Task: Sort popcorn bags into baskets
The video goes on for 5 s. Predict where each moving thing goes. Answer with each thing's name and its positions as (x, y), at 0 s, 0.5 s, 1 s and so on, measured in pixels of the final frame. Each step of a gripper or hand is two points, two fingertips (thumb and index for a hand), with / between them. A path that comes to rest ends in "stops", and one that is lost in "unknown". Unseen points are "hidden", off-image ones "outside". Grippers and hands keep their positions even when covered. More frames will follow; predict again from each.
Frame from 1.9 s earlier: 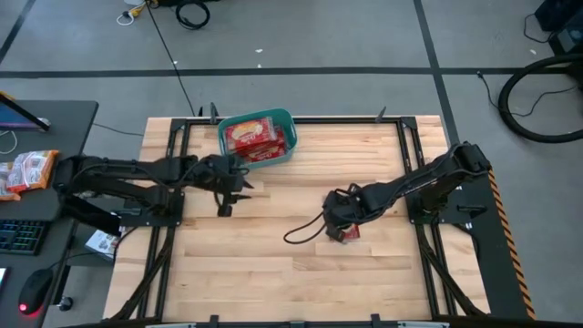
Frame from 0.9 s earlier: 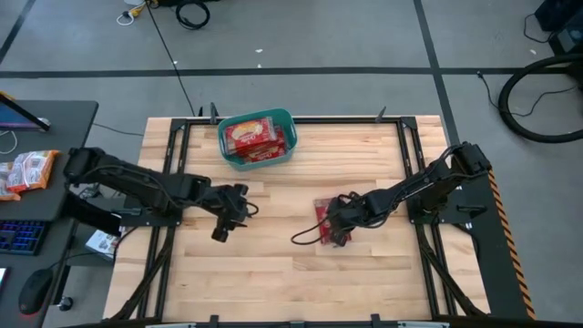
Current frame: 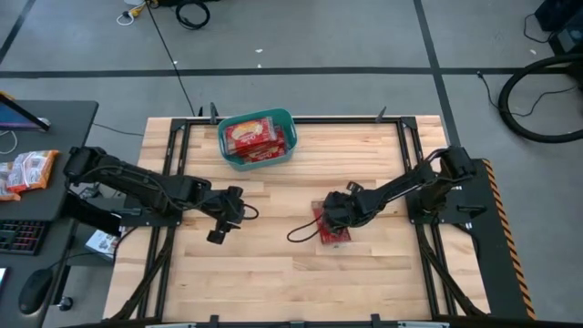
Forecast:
red popcorn bag: (332, 223) (314, 241) (314, 241) (314, 241) (314, 241) (310, 234) (294, 211) (279, 169) (253, 124) (251, 133) (253, 134)
robot's left gripper: (243, 220)/(240, 228) (254, 230)/(250, 239) (273, 228)/(269, 237) (291, 230)/(287, 237) (294, 230)/(290, 236) (289, 225)/(288, 226) (280, 198)/(280, 198) (269, 156)/(269, 156) (240, 112)/(240, 112) (227, 130)/(228, 131) (227, 132)/(232, 137)
robot's right gripper: (337, 210)/(339, 204) (309, 221)/(311, 215) (324, 221)/(325, 215) (333, 220)/(335, 214) (328, 223)/(330, 217) (320, 230)/(321, 224) (319, 217)/(321, 211) (319, 214)/(321, 207) (317, 212)/(319, 206) stops

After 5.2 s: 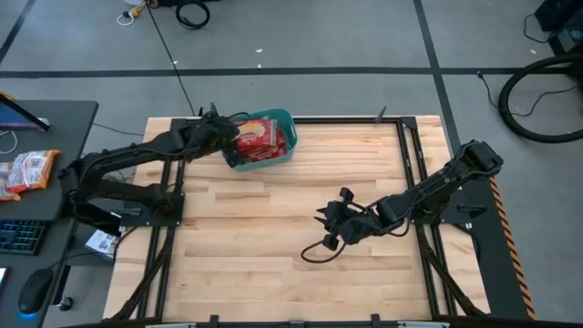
robot's left gripper: (234, 131)/(239, 138) (245, 155)/(247, 163) (234, 162)/(236, 171) (221, 165)/(222, 173) (215, 165)/(215, 172) (221, 171)/(222, 175) (224, 175)/(225, 177) stops
robot's right gripper: (314, 217)/(316, 211) (320, 209)/(322, 204) (336, 193)/(337, 189) (351, 183)/(352, 179) (359, 175)/(361, 172) (364, 170)/(366, 167) stops

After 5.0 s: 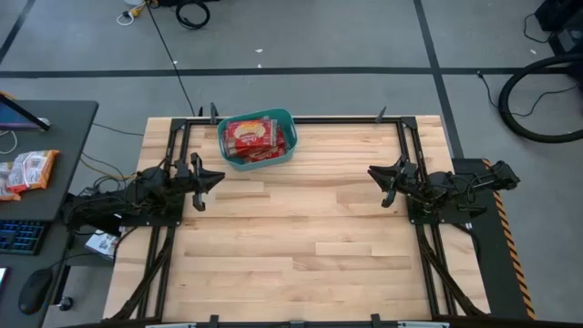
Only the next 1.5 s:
human hand: outside (0, 297)/(14, 280) (13, 293)/(35, 273) (14, 294)/(35, 274)

